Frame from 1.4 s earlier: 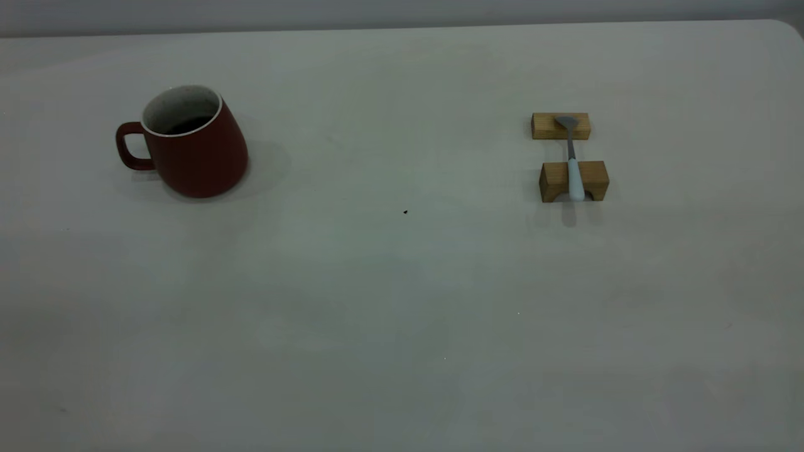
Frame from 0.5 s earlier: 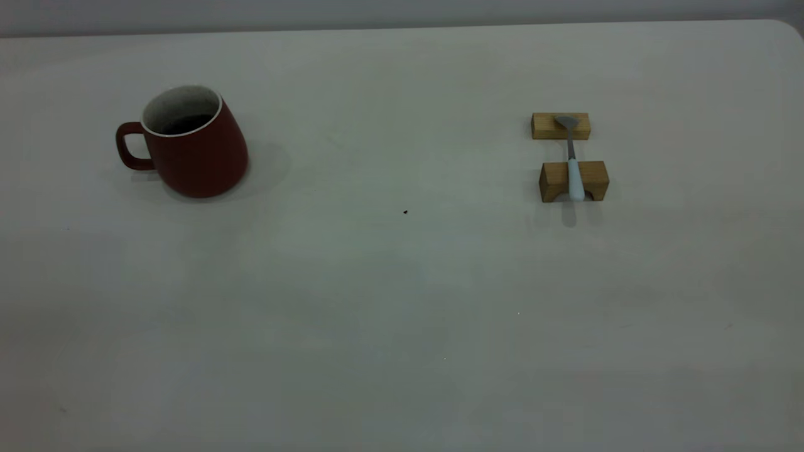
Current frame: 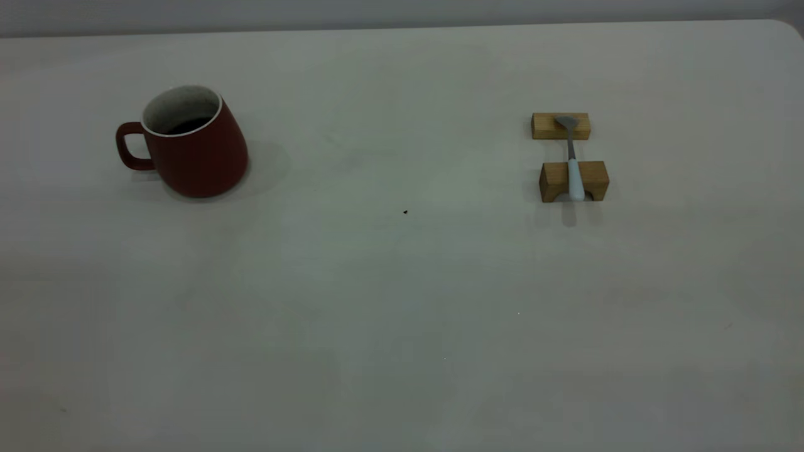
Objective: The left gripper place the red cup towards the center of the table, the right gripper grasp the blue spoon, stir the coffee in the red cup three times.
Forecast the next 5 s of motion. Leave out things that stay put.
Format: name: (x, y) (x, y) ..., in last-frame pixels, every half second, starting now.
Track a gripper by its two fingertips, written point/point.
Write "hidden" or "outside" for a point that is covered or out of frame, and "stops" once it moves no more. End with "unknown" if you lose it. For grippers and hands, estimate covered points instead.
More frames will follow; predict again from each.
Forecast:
red cup: (188, 142) (188, 142) (188, 142) (188, 142) (188, 142) (189, 142) (200, 142) (249, 146) (313, 152) (339, 152) (349, 152)
robot's left gripper: outside outside outside (34, 45)/(49, 84) (116, 89)/(116, 129) (132, 99)/(129, 140) (151, 109)/(146, 149) (205, 112)/(198, 152) (274, 121)/(271, 163) (310, 124)/(314, 165) (209, 6)/(223, 49)

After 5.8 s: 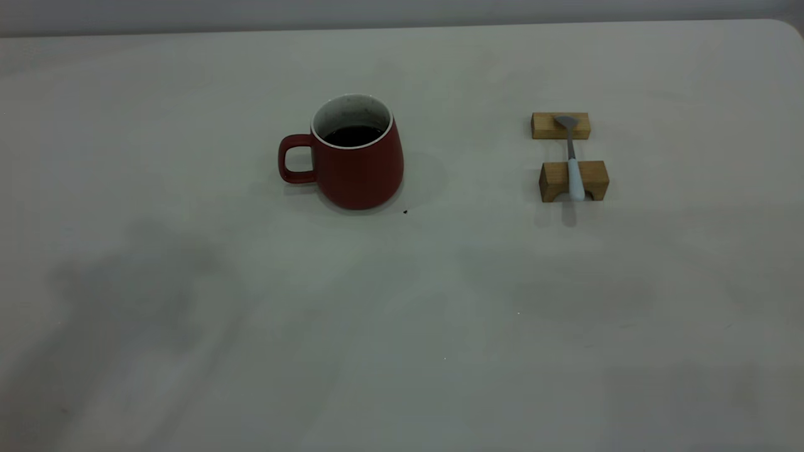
robot's right gripper: outside outside outside outside outside outside outside outside (642, 174)/(707, 169) (580, 191)/(634, 184) (567, 199)/(617, 192)

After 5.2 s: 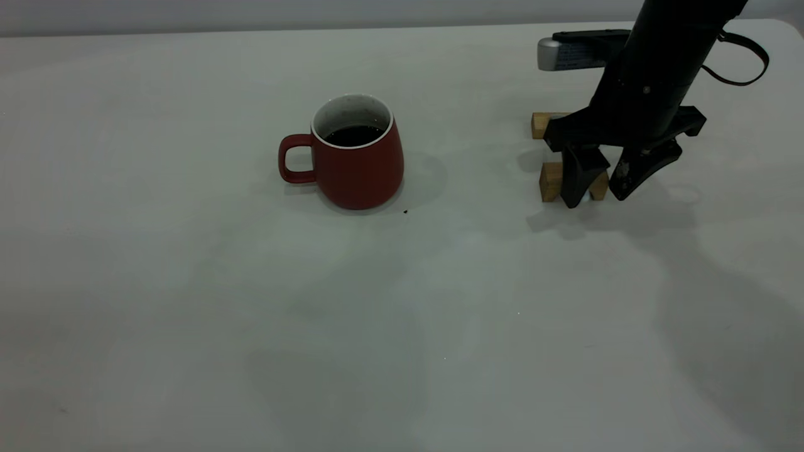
blue-handled spoon: (574, 159) (575, 141) hidden (397, 5) (354, 59) (336, 103) (353, 110) (340, 110) (357, 121) (340, 109) (338, 115)
robot's right gripper: (570, 198)/(616, 190) (590, 192)/(602, 190) (516, 48)/(530, 55) outside outside/(289, 14) (292, 53)/(291, 66) (330, 51)/(329, 62) (290, 54)/(288, 66) (322, 77)/(321, 87) (314, 52)/(313, 64) (292, 73)/(290, 83)

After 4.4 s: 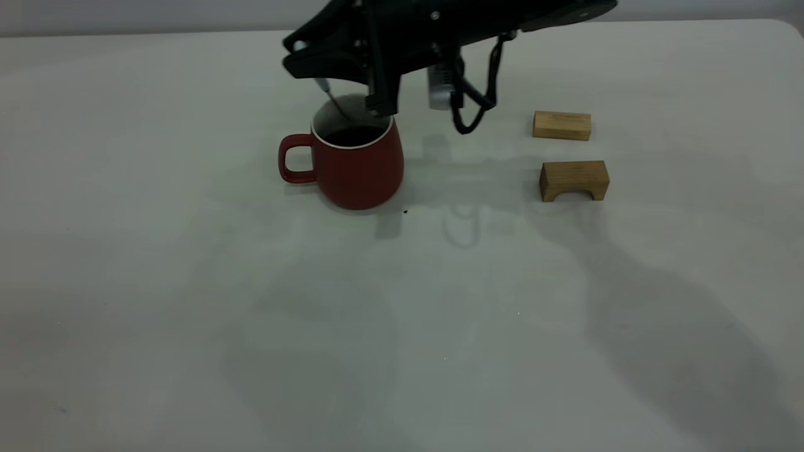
blue-handled spoon: (340, 108) (339, 114) (337, 120) (335, 127) (336, 124) (337, 122) (336, 131) (348, 146) stops
robot's right gripper: (299, 50)/(298, 63) (308, 77)/(307, 87) (325, 68)/(325, 81) (296, 78)/(295, 90) (307, 72)/(309, 86) (301, 78)/(303, 92) (298, 66)/(300, 94) (296, 11)/(313, 58) outside outside outside

